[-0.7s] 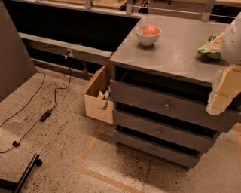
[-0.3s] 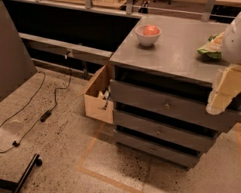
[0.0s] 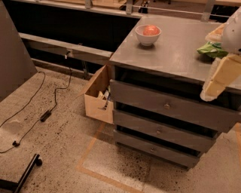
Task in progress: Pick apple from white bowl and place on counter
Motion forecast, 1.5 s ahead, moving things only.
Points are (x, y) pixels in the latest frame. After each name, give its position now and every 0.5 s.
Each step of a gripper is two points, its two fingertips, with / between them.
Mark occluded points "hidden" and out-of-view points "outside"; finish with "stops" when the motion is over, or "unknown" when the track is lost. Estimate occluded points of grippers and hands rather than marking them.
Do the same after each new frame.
robot gripper with yellow padded fingers: (206, 98)/(207, 38) (181, 66)/(195, 19) (154, 48)/(171, 11) (125, 39)/(141, 9)

